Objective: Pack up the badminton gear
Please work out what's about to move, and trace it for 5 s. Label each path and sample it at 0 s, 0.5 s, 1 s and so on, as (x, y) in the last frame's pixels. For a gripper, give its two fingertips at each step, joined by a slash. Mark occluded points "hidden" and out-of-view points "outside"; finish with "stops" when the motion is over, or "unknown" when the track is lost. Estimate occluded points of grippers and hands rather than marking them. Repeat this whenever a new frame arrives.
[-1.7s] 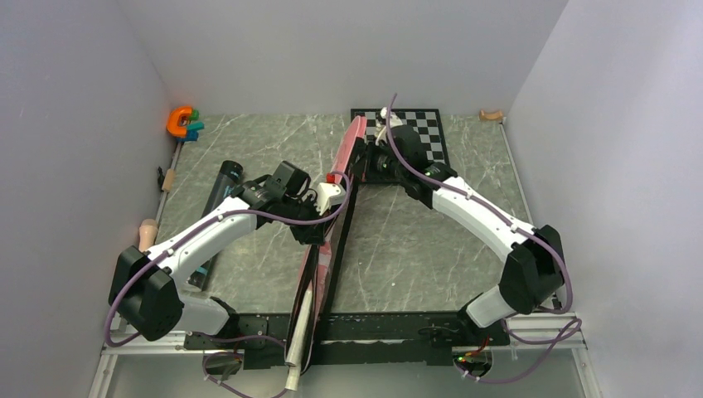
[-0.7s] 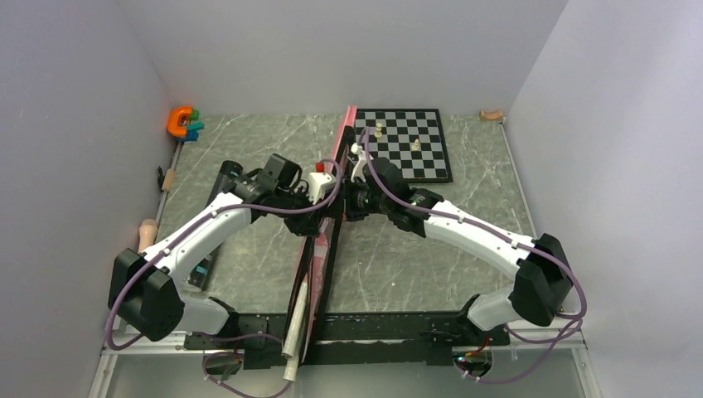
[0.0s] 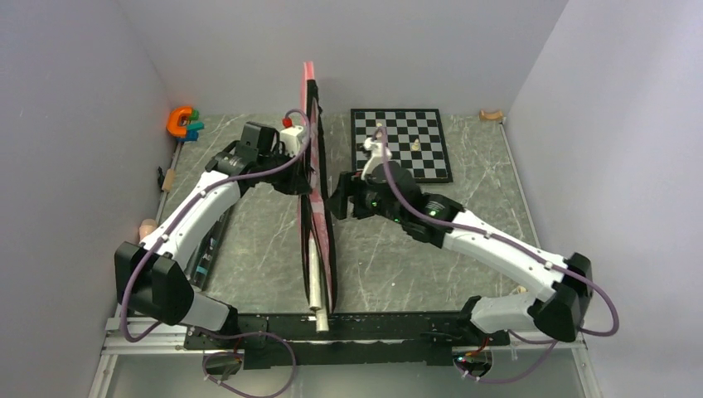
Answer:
pink racket bag: (315, 179) (313, 173) (314, 180) (312, 186) (312, 187) (313, 193) (313, 198) (314, 198) (314, 193) (317, 191) (321, 201)
white-handled badminton racket: (316, 198) (318, 192) (322, 199) (329, 207) (333, 209) hidden hidden hidden hidden hidden hidden
white-handled badminton racket: (313, 188) (314, 182) (318, 189) (323, 197) (326, 199) hidden hidden hidden hidden hidden hidden
robot's left gripper: (312, 191)/(312, 191) (315, 184)/(315, 184) (314, 185)/(314, 185) (301, 161)/(315, 168) (280, 159)/(291, 186) (285, 173)/(284, 204) (298, 180)/(292, 207) (298, 182)/(295, 191) (302, 188)/(302, 188) (311, 182)/(311, 182) (313, 204)/(313, 204)
robot's right gripper: (326, 204)/(349, 199) (302, 214)/(326, 202) (316, 208)/(316, 208) (344, 221)/(344, 221) (350, 220)/(350, 220) (350, 218)/(350, 217) (351, 218)/(351, 218) (352, 219)/(353, 219) (363, 211)/(363, 211) (372, 201)/(375, 200) (362, 206)/(381, 196)

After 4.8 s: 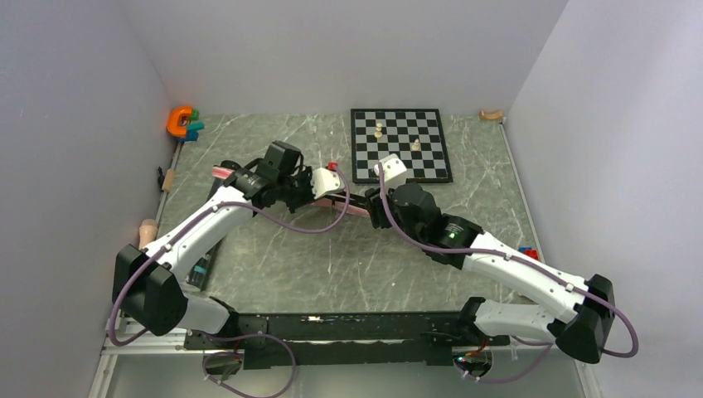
pink racket bag: (321, 199) (321, 204) (321, 202) (320, 200) (320, 203) (319, 204) (319, 204) (319, 206) (320, 208) (317, 210) (310, 213)
black shuttlecock tube: (213, 225) (213, 225) (213, 225) (213, 225) (213, 225) (213, 225) (213, 225) (213, 225) (213, 225) (207, 225) (193, 223)
robot's left gripper: (314, 199)/(314, 199) (316, 208)/(316, 208) (317, 204)/(317, 204) (324, 197)/(324, 197) (324, 201)/(324, 201) (324, 200)/(324, 200) (324, 201)/(324, 201) (329, 199)/(329, 199) (327, 198)/(327, 198) (323, 199)/(323, 199) (349, 197)/(355, 217)
robot's right gripper: (366, 204)/(380, 197) (361, 205)/(379, 200) (344, 215)/(359, 216) (354, 201)/(364, 206) (343, 195)/(348, 200) (339, 191)/(341, 194) (338, 192)/(338, 192) (362, 192)/(362, 192) (407, 193)/(407, 193) (423, 198)/(423, 198) (403, 212)/(403, 212)

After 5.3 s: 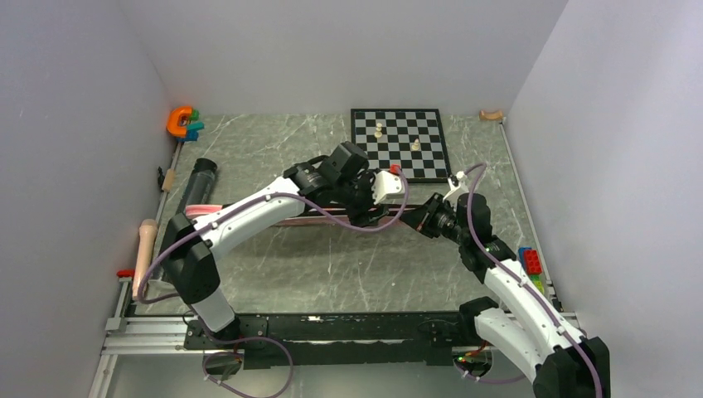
pink racket bag: (305, 214) (307, 230) (309, 224) (313, 209) (318, 197) (315, 198) (314, 200) (312, 202) (311, 206) stops
white-handled badminton racket: hidden hidden hidden hidden (335, 189) (333, 190) (331, 192) (325, 195) (318, 199) stops
white-handled badminton racket: hidden hidden hidden hidden (326, 189) (322, 191) (319, 193) (316, 195) (314, 199) stops
robot's left gripper: (375, 204)/(378, 225) (380, 213)/(380, 233) (383, 215)/(383, 224) (383, 200)/(383, 201) (369, 184)/(369, 184) (357, 181)/(357, 181) (355, 185)/(355, 186) (353, 185)/(353, 185) (350, 190)/(350, 190) (356, 189)/(356, 189) (356, 187)/(357, 187)
robot's right gripper: (401, 216)/(401, 216) (403, 216)/(403, 216) (405, 217)/(405, 217) (403, 191)/(414, 196) (454, 153)/(455, 153) (481, 140)/(481, 140) (472, 145)/(472, 145) (453, 151)/(453, 151) (438, 158)/(438, 158) (454, 159)/(462, 164) (448, 157)/(448, 157)

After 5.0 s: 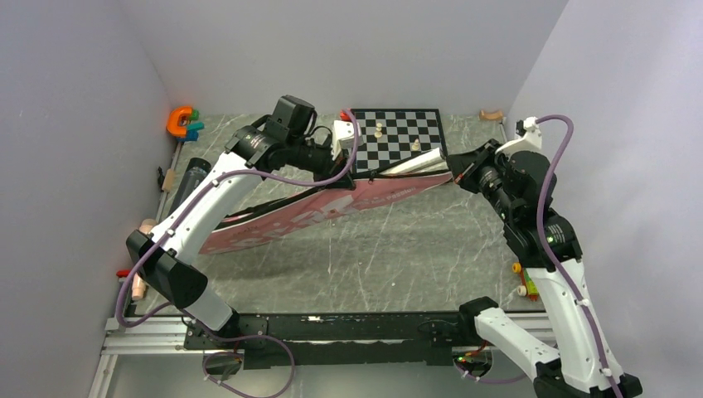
robot's right gripper: (449, 157)/(449, 157) (439, 160)/(439, 160) (466, 154)/(466, 154) (440, 161)/(440, 161) (453, 156)/(453, 156) (439, 162)/(439, 162) (452, 160)/(453, 160) (428, 161)/(445, 163) (384, 188)/(393, 188) (367, 177)/(372, 176) (368, 171)/(369, 171)

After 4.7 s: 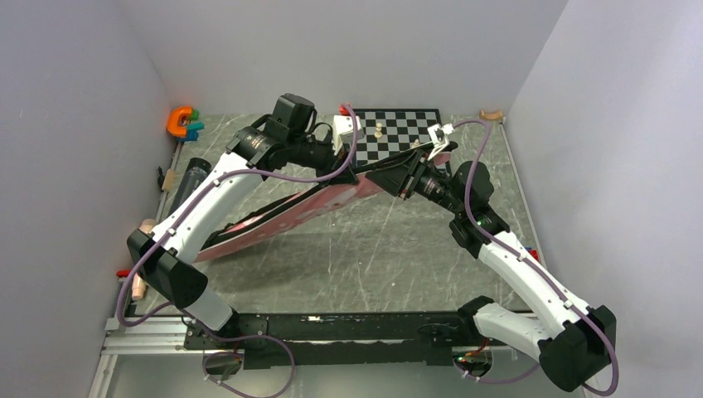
pink racket bag: (309, 207) (309, 207) (310, 208) (311, 209) (313, 211) (313, 211) (310, 230) (312, 226) (312, 228) (312, 232) (311, 237)
robot's left gripper: (359, 182)/(359, 182) (360, 183)/(360, 184) (361, 186)/(361, 186) (361, 187)/(361, 187) (362, 189)/(362, 190) (356, 196)/(356, 196) (370, 227)/(370, 227) (382, 222)/(382, 222) (395, 198)/(395, 198) (393, 241)/(393, 242) (378, 250)/(378, 252)
robot's right gripper: (367, 173)/(370, 172) (369, 171)/(369, 171) (396, 170)/(396, 170) (429, 165)/(429, 165) (453, 158)/(453, 158) (466, 159)/(466, 159) (474, 156)/(487, 167) (472, 166)/(482, 175) (471, 169)/(479, 177) (469, 172)/(478, 180) (467, 174)/(476, 184)

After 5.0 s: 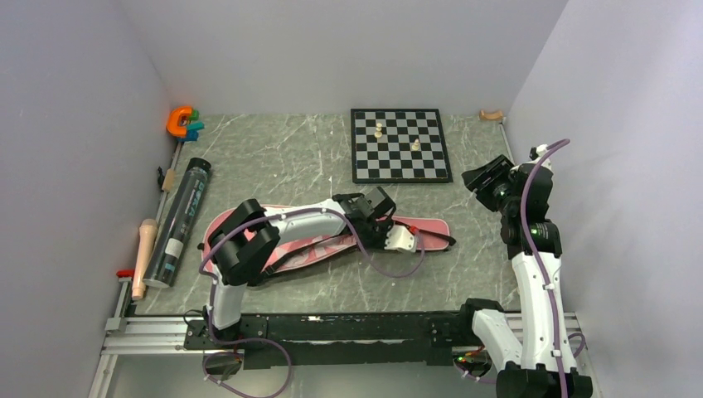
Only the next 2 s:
robot's left gripper: (378, 246)/(377, 252) (364, 198)/(369, 226) (230, 170)/(254, 174) (221, 204)/(248, 201) (223, 201)/(252, 203)
robot's right gripper: (466, 173)/(477, 185) (470, 168)/(493, 191) (467, 164)/(492, 182) (460, 193)/(489, 203) (464, 198)/(493, 210)

